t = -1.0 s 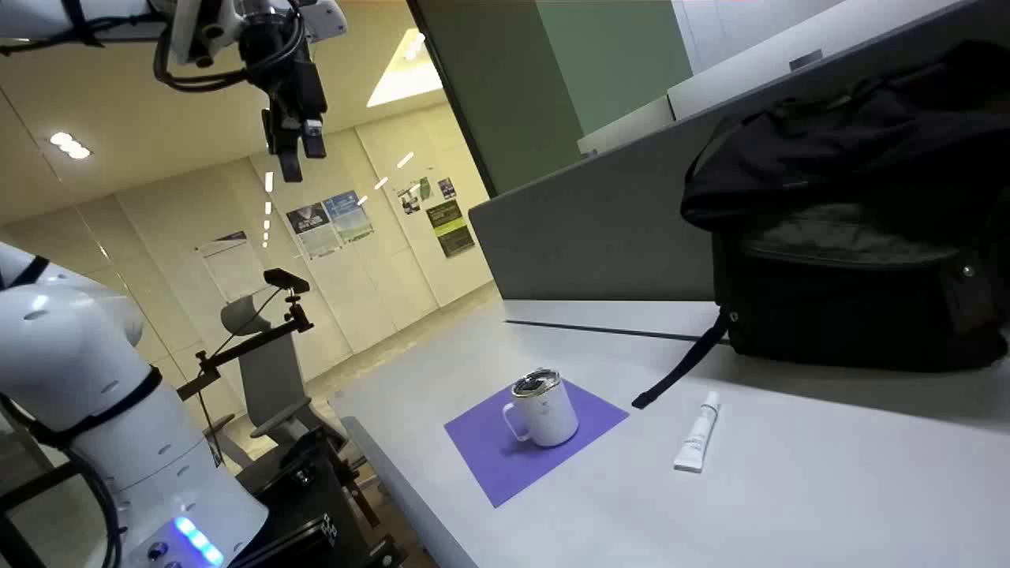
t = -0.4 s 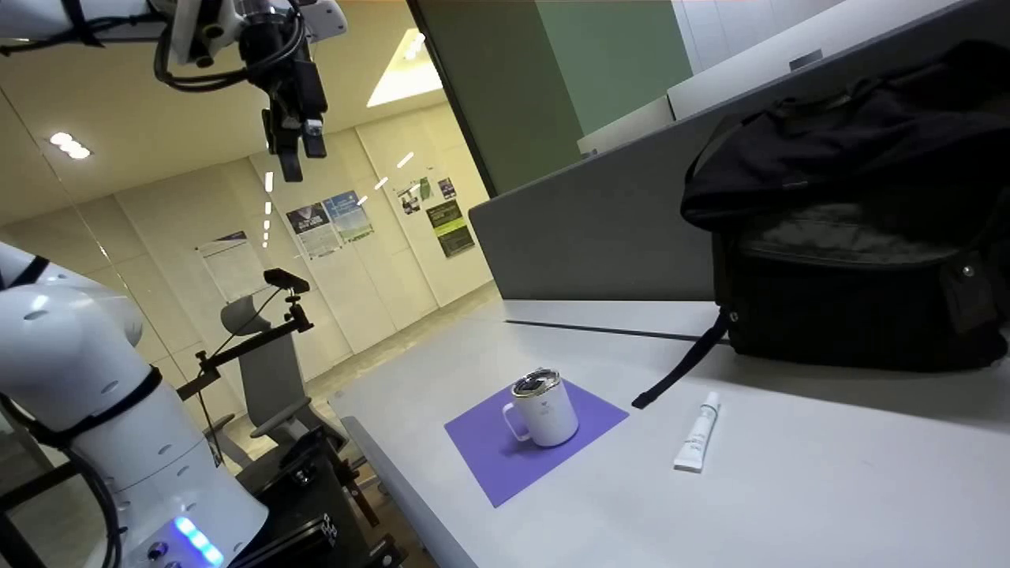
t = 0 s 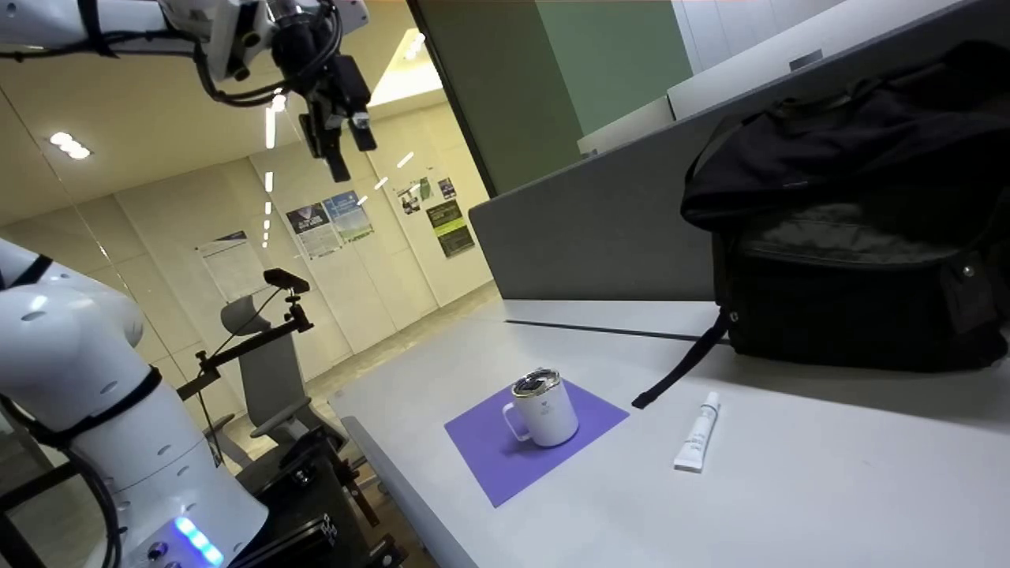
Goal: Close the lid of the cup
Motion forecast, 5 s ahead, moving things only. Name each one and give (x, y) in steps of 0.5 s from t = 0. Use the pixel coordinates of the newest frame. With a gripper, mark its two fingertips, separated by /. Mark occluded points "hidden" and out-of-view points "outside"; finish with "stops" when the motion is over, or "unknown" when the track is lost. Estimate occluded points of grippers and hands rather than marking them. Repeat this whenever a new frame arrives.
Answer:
gripper: (367, 150)/(342, 179) (488, 207)/(468, 223) (525, 267)/(521, 268) (502, 310)/(502, 310) (498, 313)/(498, 313) (498, 313)/(498, 313) (511, 327)/(510, 327) (528, 359)/(527, 359) (541, 376)/(540, 376) (538, 381)/(537, 381) (527, 384)/(527, 384)

